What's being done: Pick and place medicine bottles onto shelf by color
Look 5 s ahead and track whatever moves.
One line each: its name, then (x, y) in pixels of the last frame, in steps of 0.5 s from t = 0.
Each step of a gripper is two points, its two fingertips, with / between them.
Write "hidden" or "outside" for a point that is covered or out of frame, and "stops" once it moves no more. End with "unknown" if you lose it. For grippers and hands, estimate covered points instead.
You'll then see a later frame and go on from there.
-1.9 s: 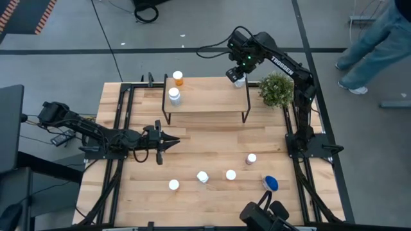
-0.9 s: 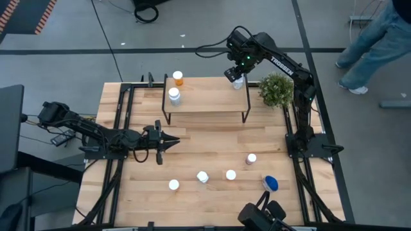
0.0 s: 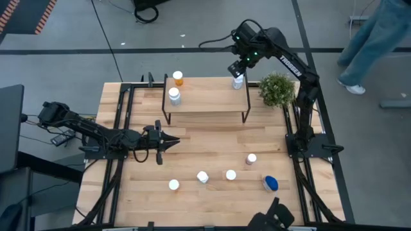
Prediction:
robot's left gripper: (180, 139)/(180, 141) (180, 140)/(180, 142) (180, 140)/(180, 142) (180, 140)/(180, 142) (180, 140)/(180, 142) (179, 143)/(180, 146) (179, 148)/(179, 150) stops
robot's right gripper: (236, 71)/(242, 67) (236, 75)/(237, 74) (239, 79)/(240, 79) (237, 71)/(238, 70) (223, 95)/(224, 94) (226, 136)/(226, 135) (240, 152)/(241, 151) (250, 151)/(252, 149) (250, 162)/(255, 156) (248, 162)/(254, 156) (248, 161)/(255, 153)

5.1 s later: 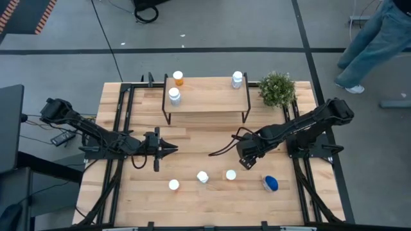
robot's right gripper: (249, 160)/(256, 153) (247, 161)/(255, 154) (248, 163)/(256, 156) (249, 162)/(254, 157) (243, 156)/(248, 151) (237, 126)/(242, 121) (225, 114)/(229, 108) (223, 102)/(228, 97) (226, 98)/(230, 92) (245, 105)/(250, 99) (240, 101)/(245, 95)

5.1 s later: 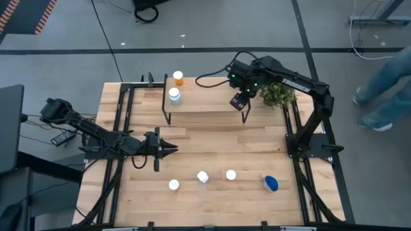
robot's right gripper: (239, 102)/(243, 97) (239, 102)/(244, 97) (236, 101)/(242, 95) (236, 98)/(243, 92) (228, 119)/(234, 112) (222, 155)/(226, 146) (223, 175)/(228, 162) (228, 184)/(233, 171) (227, 182)/(232, 170) (224, 183)/(230, 171) (221, 188)/(226, 175)

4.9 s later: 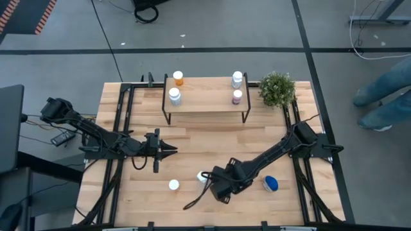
robot's left gripper: (177, 149)/(178, 152) (177, 149)/(178, 151) (177, 149)/(177, 152) (177, 154)/(177, 158) (188, 158)/(187, 169) (203, 169)/(200, 181) (204, 173)/(199, 187) (205, 173)/(200, 188) (205, 173)/(201, 183) (204, 169)/(201, 177) (205, 141)/(203, 149)
robot's right gripper: (221, 188)/(226, 175) (209, 181)/(214, 169) (203, 186)/(206, 173) (208, 182)/(210, 168) (232, 175)/(232, 161) (241, 179)/(243, 166) (243, 183)/(246, 170) stops

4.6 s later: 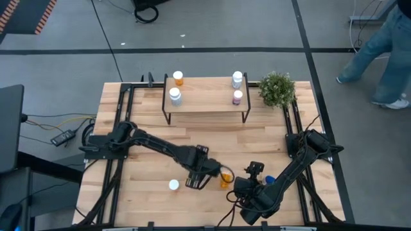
robot's left gripper: (202, 165)/(200, 173) (205, 132)/(204, 140) (201, 96)/(203, 105) (194, 88)/(197, 96) (190, 89)/(193, 97) (191, 88)/(194, 96) (190, 86)/(193, 95) (191, 81)/(194, 90) (194, 99)/(194, 102) (192, 103)/(192, 103) (195, 104)/(195, 104)

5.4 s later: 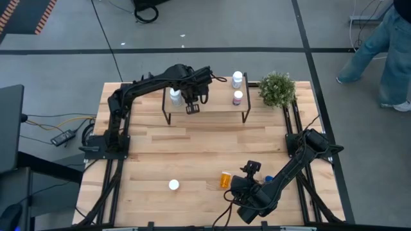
robot's left gripper: (193, 99)/(193, 99) (193, 96)/(193, 96) (191, 93)/(191, 93) (190, 92)/(190, 92) (189, 95)/(190, 96) (186, 91)/(186, 91) (187, 88)/(187, 88) (192, 92)/(192, 92) (193, 87)/(193, 87) (195, 86)/(195, 86) (196, 107)/(196, 107)

